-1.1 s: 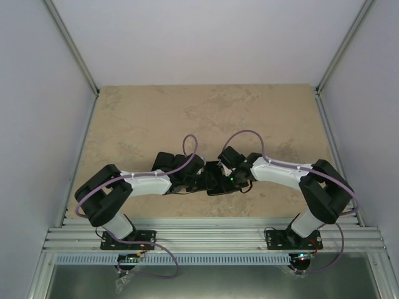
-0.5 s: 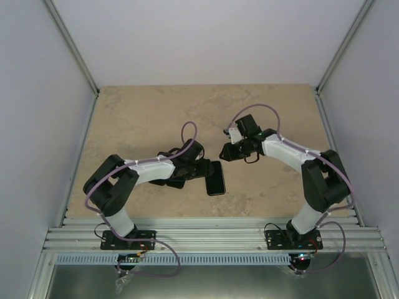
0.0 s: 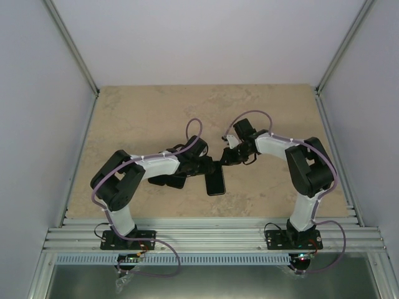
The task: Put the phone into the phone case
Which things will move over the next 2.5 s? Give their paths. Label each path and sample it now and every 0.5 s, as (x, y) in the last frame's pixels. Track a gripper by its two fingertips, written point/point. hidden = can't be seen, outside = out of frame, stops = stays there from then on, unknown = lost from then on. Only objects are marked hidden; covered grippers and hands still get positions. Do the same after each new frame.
robot's left gripper: (204, 170)/(215, 168) (204, 170)/(214, 169) (203, 170)/(213, 168) (181, 167)/(201, 163) (145, 153)/(166, 147) (131, 159)/(151, 151)
robot's right gripper: (220, 164)/(222, 163) (220, 164)/(222, 164) (220, 168)/(223, 167) (231, 163)/(247, 160) (259, 150)/(283, 150) (267, 149)/(292, 151)

